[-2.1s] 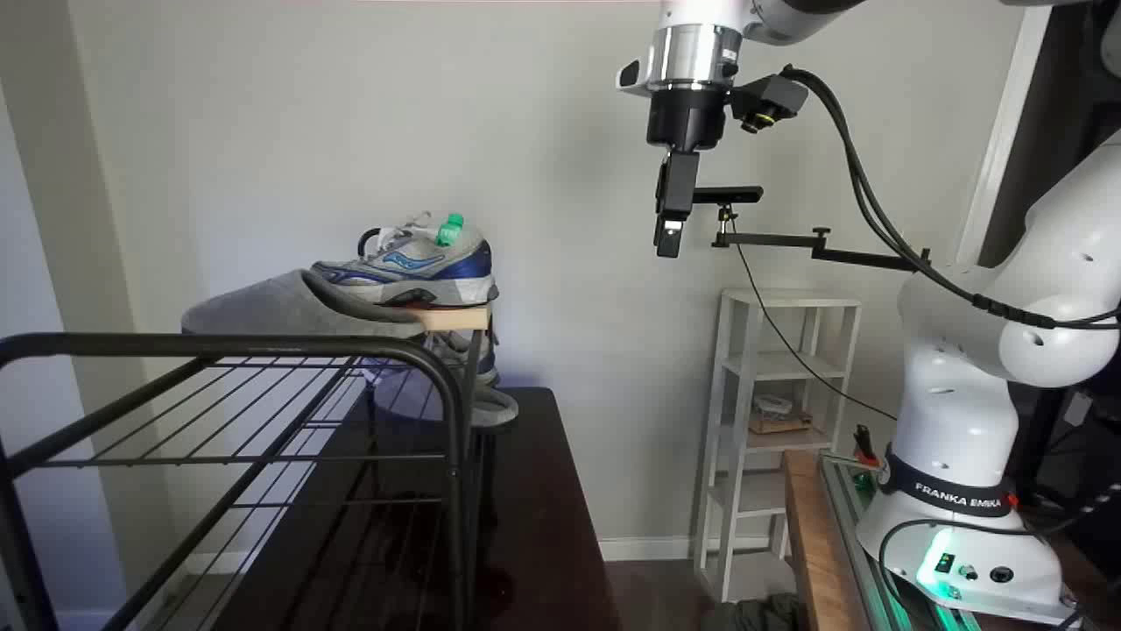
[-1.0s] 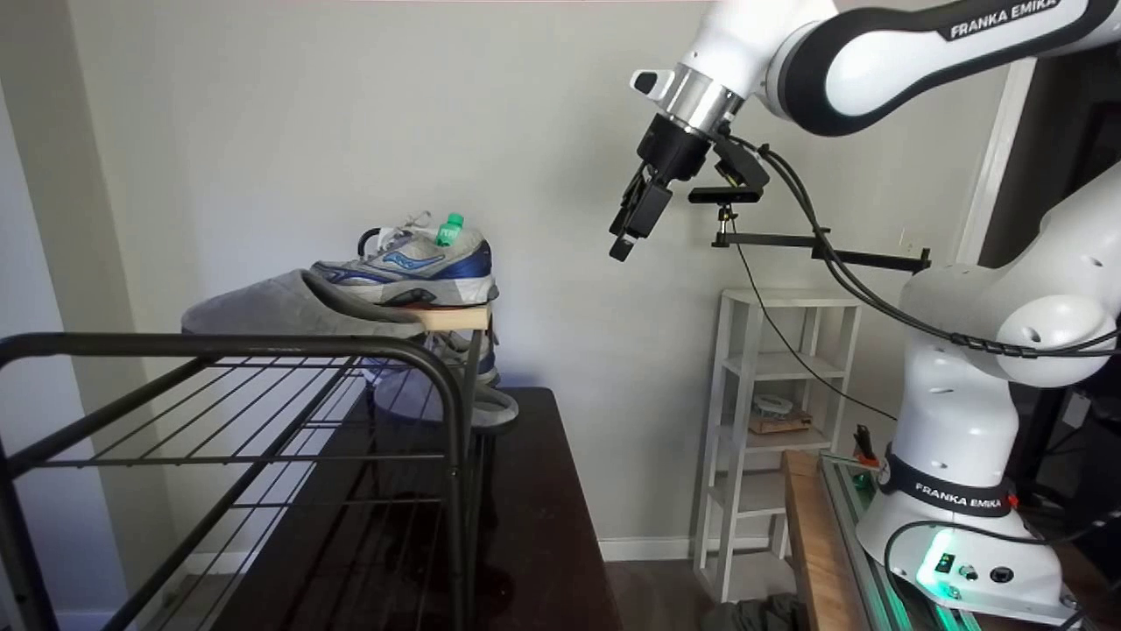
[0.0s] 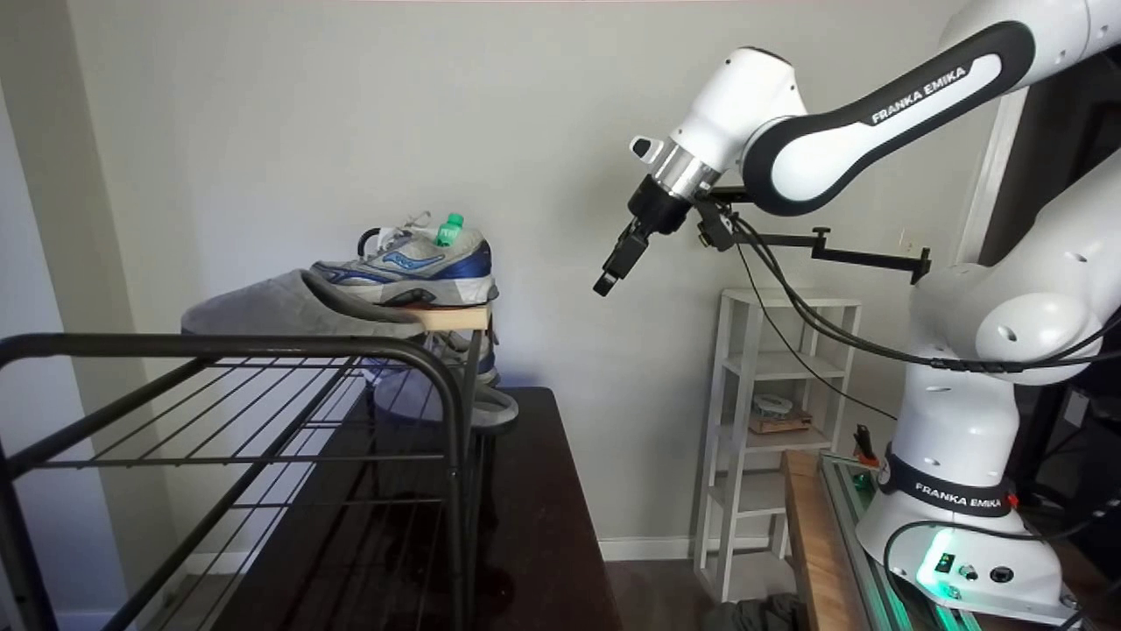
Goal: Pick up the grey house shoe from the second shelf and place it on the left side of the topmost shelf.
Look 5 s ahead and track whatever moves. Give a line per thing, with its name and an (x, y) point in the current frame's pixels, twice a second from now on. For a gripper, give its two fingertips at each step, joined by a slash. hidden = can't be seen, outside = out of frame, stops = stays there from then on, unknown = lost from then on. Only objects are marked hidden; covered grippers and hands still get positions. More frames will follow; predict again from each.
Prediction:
gripper: (606, 272)/(598, 291) (591, 313)/(579, 332) (583, 325)/(568, 344) (564, 339)/(545, 356) (555, 329)/(534, 344) (556, 346)/(534, 363) (554, 334)/(533, 353) (550, 328)/(527, 345) (551, 340)/(526, 357) (541, 328)/(516, 344) (534, 327)/(507, 346)

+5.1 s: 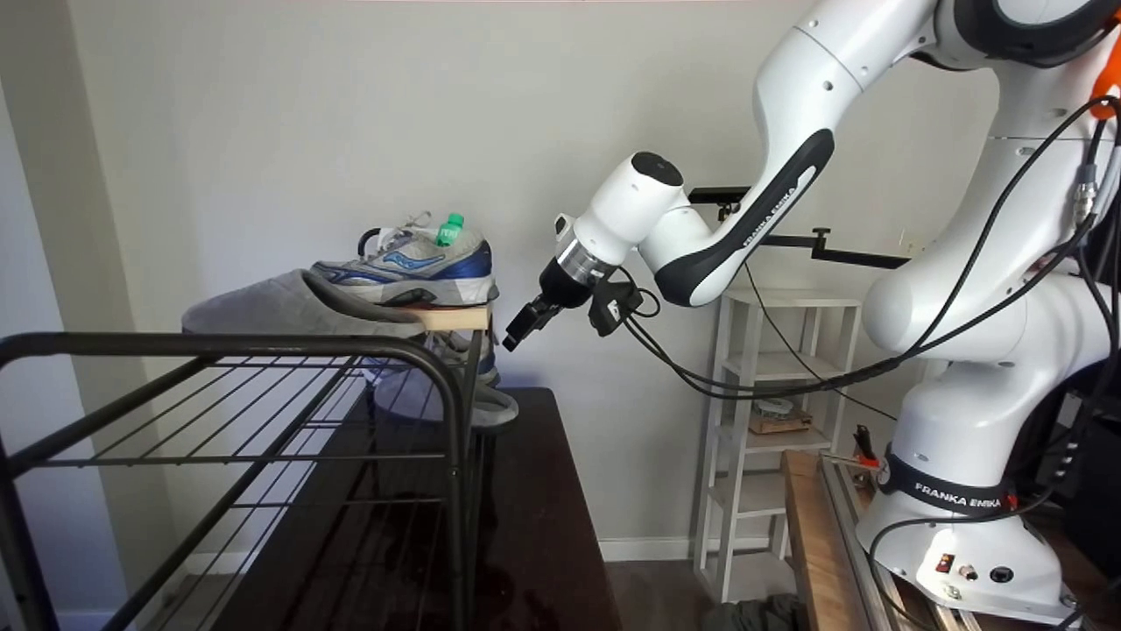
grey house shoe: (441, 400) (441, 400) (441, 400) (440, 400) (438, 401) (438, 401) (438, 402) (452, 408) (491, 412) (520, 405) (543, 390)
gripper: (534, 328)/(507, 347) (535, 343)/(508, 365) (527, 377)/(499, 403) (516, 373)/(487, 398) (500, 371)/(473, 398) (493, 382)/(472, 410) (479, 399)/(470, 411) (489, 408)/(487, 411) (533, 421)/(532, 423) (562, 395)/(562, 397) (582, 357)/(582, 359)

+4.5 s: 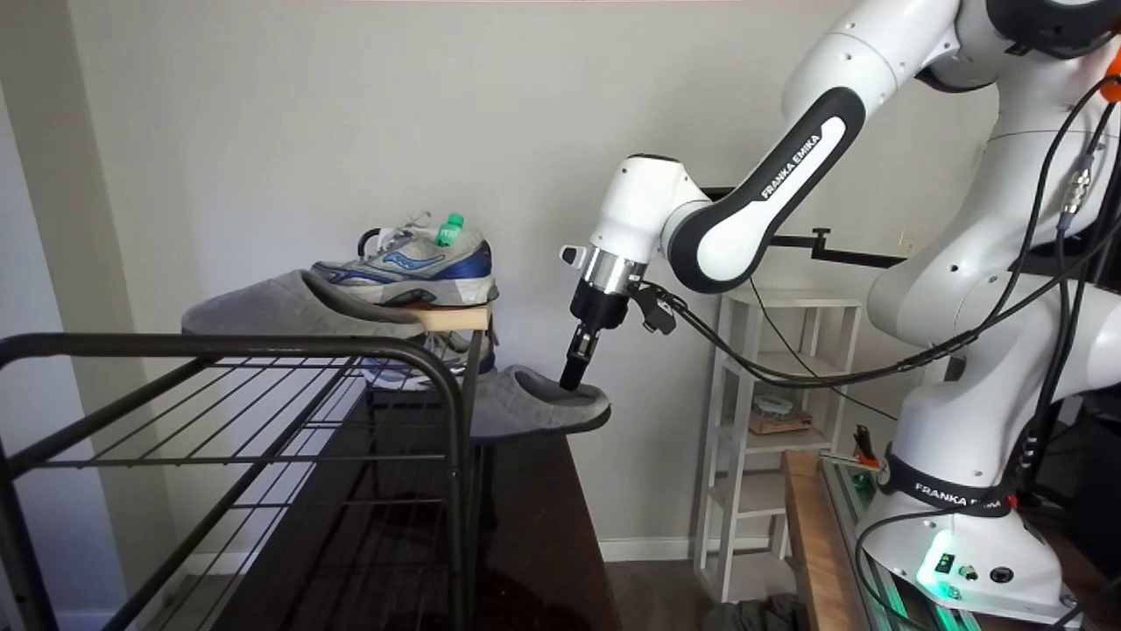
grey house shoe: (522, 405) (544, 389) (567, 374) (586, 355) (585, 325) (559, 293) (509, 255) (462, 222) (449, 219) (435, 215) (384, 203)
gripper: (564, 391)/(563, 393) (583, 356)/(583, 358) (591, 327)/(591, 329) (600, 303)/(601, 305) (607, 266)/(609, 268) (585, 234)/(586, 236) (542, 205)/(543, 206) (501, 167)/(501, 166) (494, 169)/(493, 168) (485, 165)/(485, 163) (442, 152)/(441, 151)

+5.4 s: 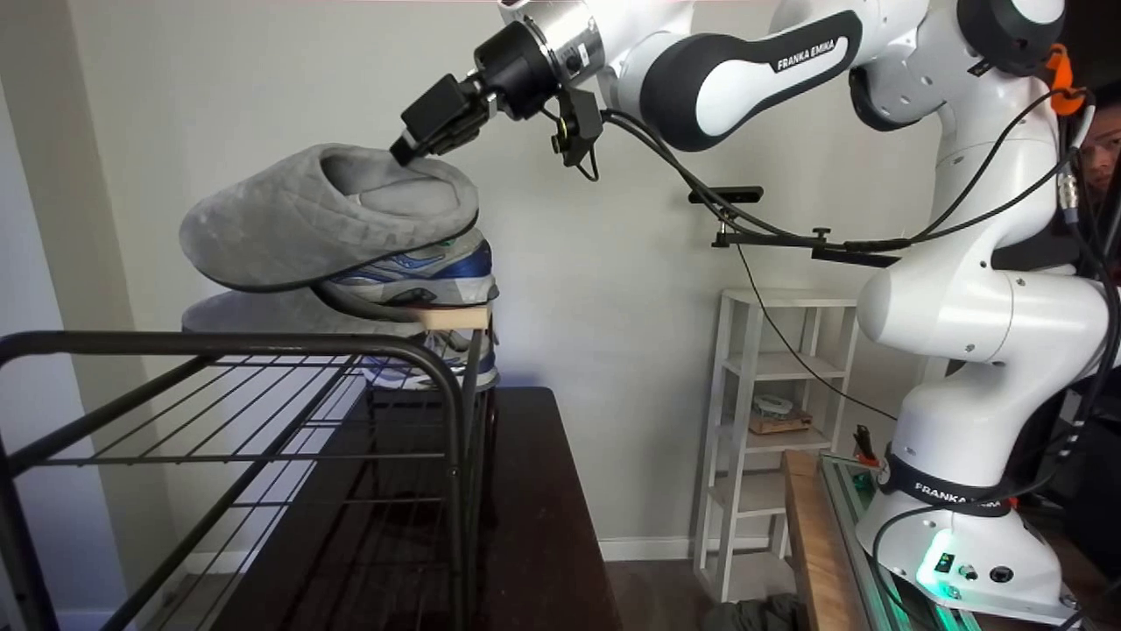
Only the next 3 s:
grey house shoe: (326, 217) (304, 244) (284, 269) (273, 290) (262, 310) (250, 330) (236, 350)
gripper: (390, 164)/(388, 162) (350, 187)/(347, 186) (341, 205)/(338, 206) (337, 213)/(333, 214) (324, 247)/(320, 248) (315, 328)/(298, 331) (316, 271)/(269, 269)

